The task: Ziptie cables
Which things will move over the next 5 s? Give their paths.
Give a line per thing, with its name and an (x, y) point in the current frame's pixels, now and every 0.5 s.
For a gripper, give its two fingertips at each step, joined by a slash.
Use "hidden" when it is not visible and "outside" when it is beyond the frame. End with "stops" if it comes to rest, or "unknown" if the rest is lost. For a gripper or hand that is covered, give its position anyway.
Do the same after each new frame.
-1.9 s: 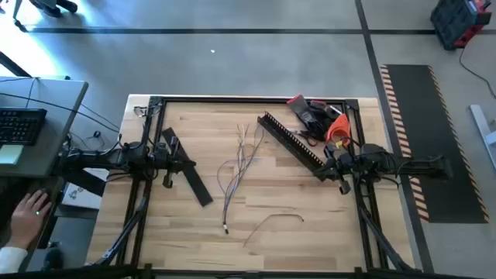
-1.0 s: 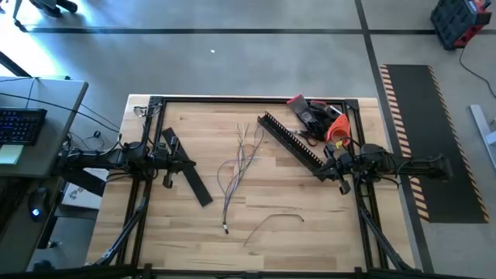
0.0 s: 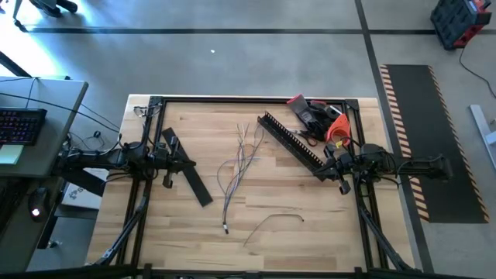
black slotted cable duct: (293, 146) (293, 146) (293, 146) (293, 146) (293, 146) (290, 139) (257, 119) (199, 127) (187, 148) (180, 154) (182, 159)
robot's left gripper: (196, 164)/(196, 164) (190, 153)/(190, 153) (248, 145)/(246, 153) (277, 133)/(274, 144) (278, 134)/(276, 142) (271, 139)/(271, 139) (240, 123)/(240, 123) (193, 141)/(193, 141) (186, 164)/(186, 164) (178, 170)/(182, 171) (192, 179)/(196, 185)

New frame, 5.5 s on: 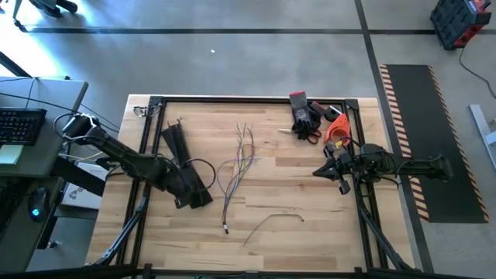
bundle of coloured wires: (237, 175) (237, 175) (237, 175) (237, 175) (237, 175) (237, 175) (237, 175) (238, 170) (244, 158) (217, 152) (210, 154)
robot's left gripper: (187, 182)/(189, 188) (173, 173)/(176, 178) (190, 189)/(190, 189) (173, 177)/(173, 177) (227, 198)/(226, 201) (231, 223)/(223, 231) (231, 221)/(225, 226) (244, 216)/(244, 216) (258, 179)/(258, 179) (197, 120)/(197, 120) (242, 151)/(242, 151)

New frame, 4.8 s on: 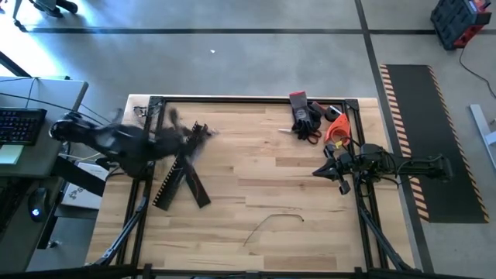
bundle of coloured wires: (197, 149) (231, 163) (243, 169) (255, 176) stops
thin zip tie: (270, 220) (270, 220) (270, 220) (270, 220) (270, 220) (270, 220) (270, 220) (270, 220) (270, 220) (270, 220) (286, 218)
robot's left gripper: (215, 136)/(215, 136) (277, 160)/(277, 160) (293, 166)/(293, 166) (299, 168)/(299, 176) (274, 170)/(275, 177) (250, 168)/(252, 175) (223, 164)/(226, 170) (225, 160)/(227, 166) (225, 161)/(227, 166) (226, 165)/(228, 170) (226, 165)/(228, 170)
robot's right gripper: (313, 174)/(312, 174) (313, 174)/(313, 174) (313, 174)/(313, 174) (312, 174)/(312, 174) (312, 174)/(312, 174) (312, 173)/(312, 173) (311, 157)/(311, 157) (306, 189)/(305, 188) (307, 213)/(300, 206) (305, 221)/(298, 220) (301, 218)/(299, 218)

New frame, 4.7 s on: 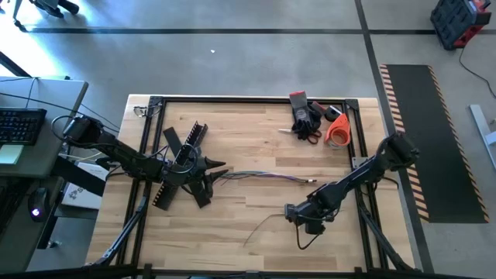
thin zip tie: (270, 220) (297, 216) (288, 211) (279, 206) (273, 202) (276, 198) (272, 192) (267, 187) (263, 181) (262, 173) (262, 168)
robot's left gripper: (226, 165)/(228, 170) (226, 165)/(228, 170) (224, 167)/(226, 173) (237, 174)/(239, 180) (247, 171)/(247, 181) (253, 172)/(252, 181) (251, 172)/(251, 174) (257, 171)/(257, 171) (260, 176)/(260, 176) (259, 179)/(259, 185) (260, 180)/(261, 186)
robot's right gripper: (305, 221)/(298, 220) (297, 216)/(297, 216) (280, 210)/(280, 210) (285, 215)/(285, 215) (281, 207)/(281, 207) (285, 212)/(285, 212) (281, 217)/(281, 217) (273, 207)/(273, 207) (264, 201)/(264, 201) (260, 189)/(260, 189) (262, 186)/(262, 186)

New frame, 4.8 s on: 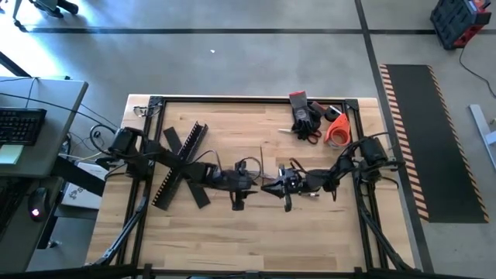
robot's right gripper: (261, 188)/(261, 188) (262, 187)/(262, 187) (261, 188)/(261, 188) (263, 195)/(262, 190) (264, 198)/(263, 194) (261, 188)/(261, 187) (262, 188)/(262, 188) (271, 168)/(272, 163) (270, 168)/(273, 160) (264, 160)/(266, 152) (261, 159)/(262, 151)

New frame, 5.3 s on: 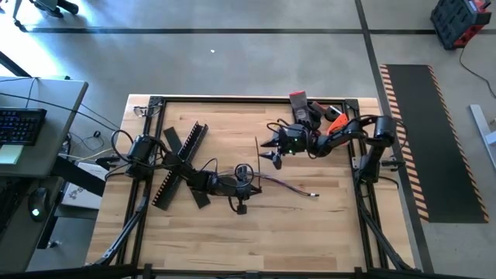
thin zip tie: (258, 164) (259, 168) (260, 172) (262, 175) (264, 177) (265, 178) (267, 175) (267, 171) (266, 168) stops
robot's right gripper: (258, 154)/(260, 146) (253, 157)/(254, 151) (254, 155)/(254, 155) (253, 164)/(253, 164) (259, 175)/(259, 175) (259, 176)/(259, 176) (260, 168)/(260, 167) (247, 149)/(248, 140) (273, 152)/(274, 143) (284, 161)/(289, 156) (265, 166)/(272, 158)

